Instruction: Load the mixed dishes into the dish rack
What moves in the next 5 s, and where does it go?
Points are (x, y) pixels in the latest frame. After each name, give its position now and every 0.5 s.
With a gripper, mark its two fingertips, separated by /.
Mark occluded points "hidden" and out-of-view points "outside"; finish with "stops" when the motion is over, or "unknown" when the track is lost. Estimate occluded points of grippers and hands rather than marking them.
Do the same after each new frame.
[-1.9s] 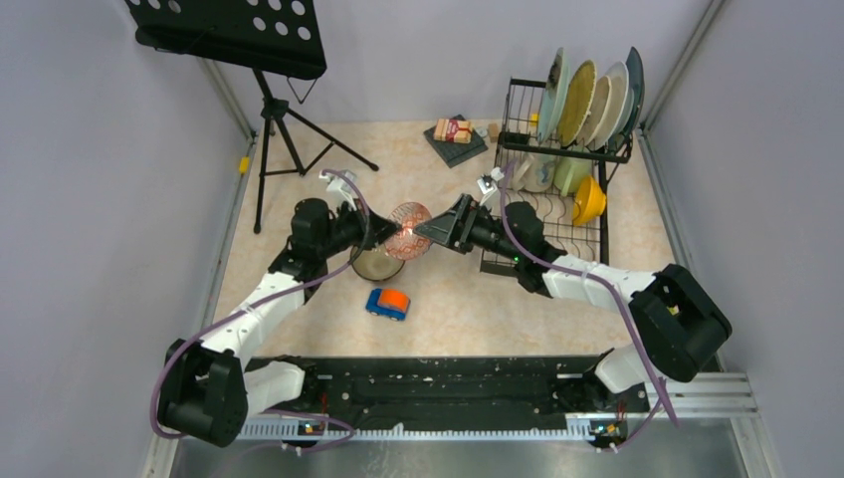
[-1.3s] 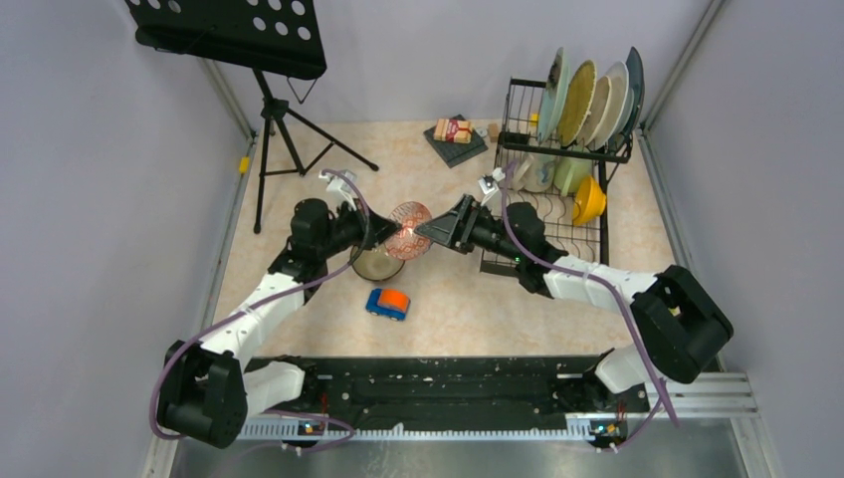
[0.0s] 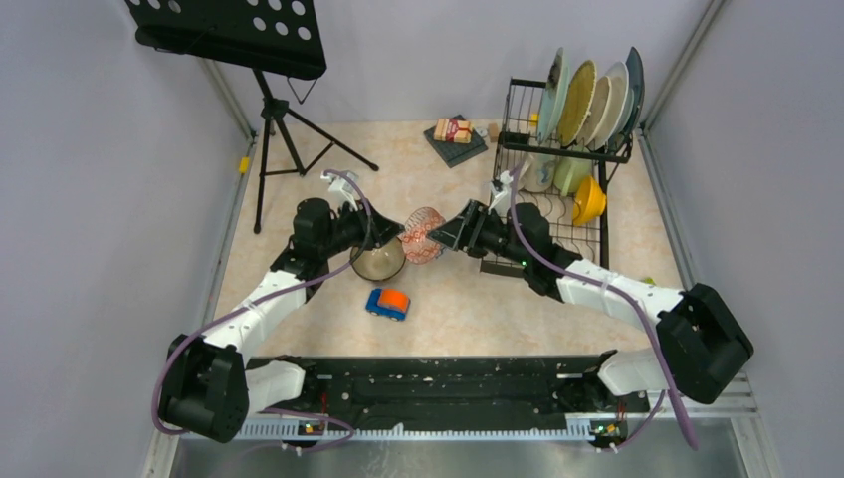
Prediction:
red and blue patterned bowl: (423, 235) (473, 233) (523, 232) (552, 225) (559, 210) hidden hidden hidden hidden hidden (559, 198)
robot's left gripper: (397, 226)/(403, 226) (395, 226)/(401, 226) (392, 229)/(399, 228) (386, 230)/(394, 229) (384, 232)/(391, 232) (383, 234)/(391, 234) (383, 234)/(391, 234) (383, 234)/(391, 234) (382, 235)/(390, 235) (360, 236)/(378, 233) (337, 255)/(359, 246)
robot's right gripper: (430, 233)/(444, 236) (479, 216)/(497, 221) (531, 221)/(553, 225) (544, 218)/(569, 220) (549, 206)/(575, 208) (553, 203)/(578, 205) (553, 203)/(577, 204) (549, 206)/(577, 207) (548, 201)/(577, 202) (549, 198)/(579, 199) (539, 193)/(567, 195)

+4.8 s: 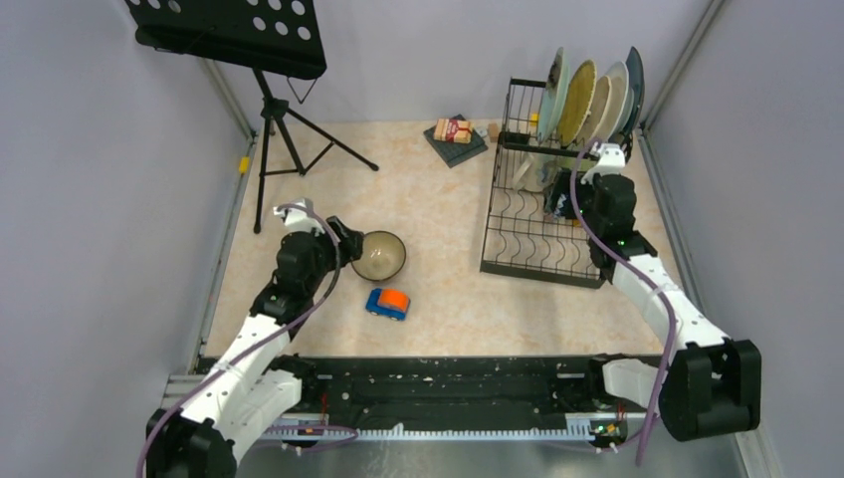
beige bowl with dark rim: (378, 256) (378, 256) (378, 256) (379, 256) (381, 254) (385, 258) (395, 255) (409, 246) (414, 242) stops
robot's left gripper: (338, 242)/(361, 234) (336, 268)/(358, 258) (342, 267)/(361, 258) (353, 261)/(360, 258) (355, 261)/(357, 260) (362, 264)/(364, 263) (374, 259)/(376, 258) (392, 246)/(393, 246) (396, 242)/(398, 241) stops
robot's right gripper: (547, 188)/(577, 190) (519, 204)/(540, 208) (500, 208)/(518, 211) (487, 214)/(504, 215) (475, 217)/(492, 218) (467, 223)/(484, 226) (458, 217)/(473, 221) (450, 227)/(463, 231) (439, 234)/(450, 240) (433, 238)/(443, 245) (430, 238)/(439, 245)

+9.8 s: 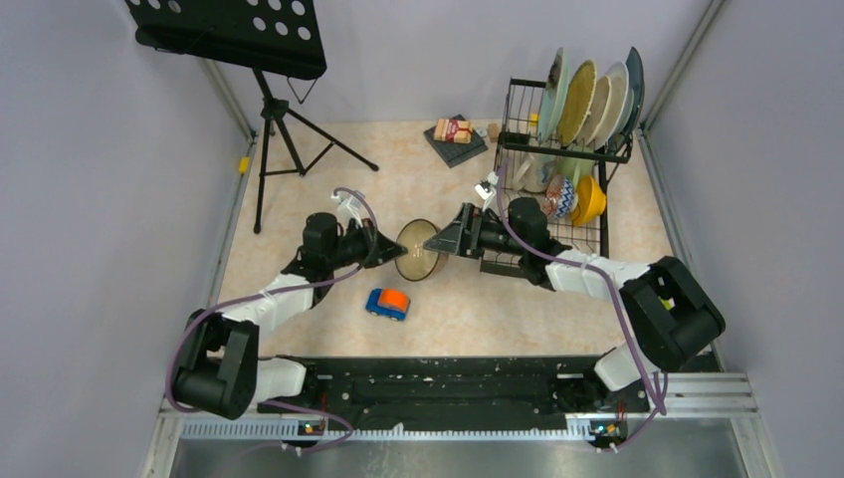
beige bowl with dark rim: (421, 250) (421, 247) (421, 244) (421, 243) (421, 243) (421, 243) (421, 243) (421, 242) (425, 242) (432, 242) (446, 242)
robot's left gripper: (406, 249)/(406, 249) (405, 248)/(405, 248) (406, 243)/(406, 243) (406, 242)/(406, 242) (406, 242)/(406, 242) (406, 241)/(406, 241) (406, 240)/(406, 240) (406, 240)/(407, 240) (407, 238)/(410, 238) (409, 239)/(413, 238) (411, 235)/(416, 235)
robot's right gripper: (424, 244)/(438, 247) (426, 243)/(442, 247) (426, 236)/(442, 242) (425, 236)/(441, 243) (425, 239)/(439, 245) (426, 241)/(438, 245) (424, 243)/(438, 247) (426, 243)/(438, 246) (428, 242)/(441, 245) (433, 242)/(449, 245) (443, 245)/(462, 248)

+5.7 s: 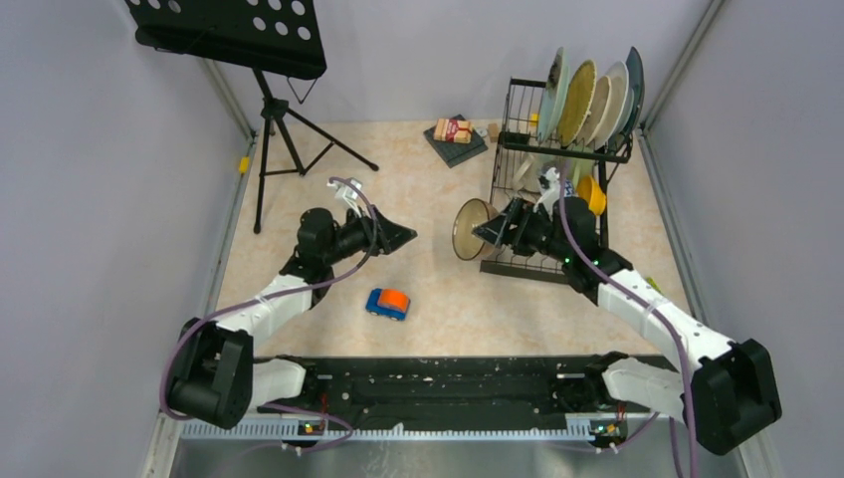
beige bowl with dark rim: (476, 230) (508, 238) (540, 247) (554, 246) (568, 246) (570, 243) (572, 240) (572, 241) (571, 241) (569, 244) (567, 247)
robot's left gripper: (404, 232)/(416, 232) (402, 232)/(415, 233) (401, 234)/(415, 235) (401, 234)/(416, 235) (400, 234)/(416, 235) (400, 235)/(416, 236) (399, 235)/(415, 236) (398, 237)/(415, 238) (399, 237)/(415, 238) (457, 203)/(474, 212) (524, 236)/(539, 245)
robot's right gripper: (476, 229)/(496, 234) (516, 232)/(540, 237) (535, 237)/(562, 241) (546, 232)/(574, 236) (562, 230)/(590, 237) (567, 222)/(595, 228) (567, 226)/(594, 232) (572, 227)/(598, 233) (582, 219)/(595, 222) (582, 220)/(595, 223) (583, 226)/(597, 229)

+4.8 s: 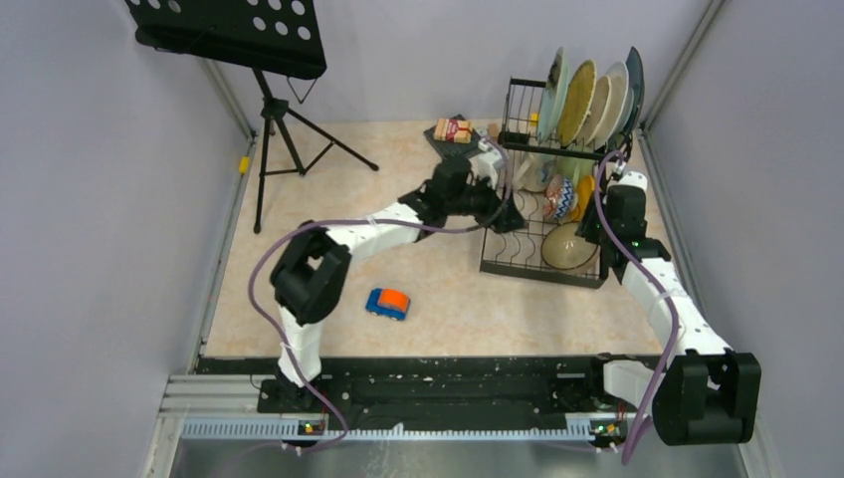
beige bowl with dark rim: (568, 247) (566, 248) (563, 250) (553, 245) (547, 243) (547, 245) (550, 251) (546, 244) (542, 236) (543, 236) (561, 244)
robot's left gripper: (513, 215)/(528, 225) (531, 244)/(545, 252) (541, 251)/(549, 253) (537, 239)/(537, 239) (532, 236)/(532, 236) (532, 234)/(532, 234) (539, 235)/(539, 235) (533, 228)/(533, 228) (532, 225)/(532, 225) stops
robot's right gripper: (582, 223)/(595, 227) (582, 229)/(596, 233) (577, 228)/(590, 232) (568, 231)/(582, 235) (560, 229)/(589, 239) (555, 236)/(582, 249) (549, 227)/(572, 240) (547, 229)/(567, 243) (547, 229)/(564, 241) (549, 232)/(565, 243) (563, 233)/(586, 243)

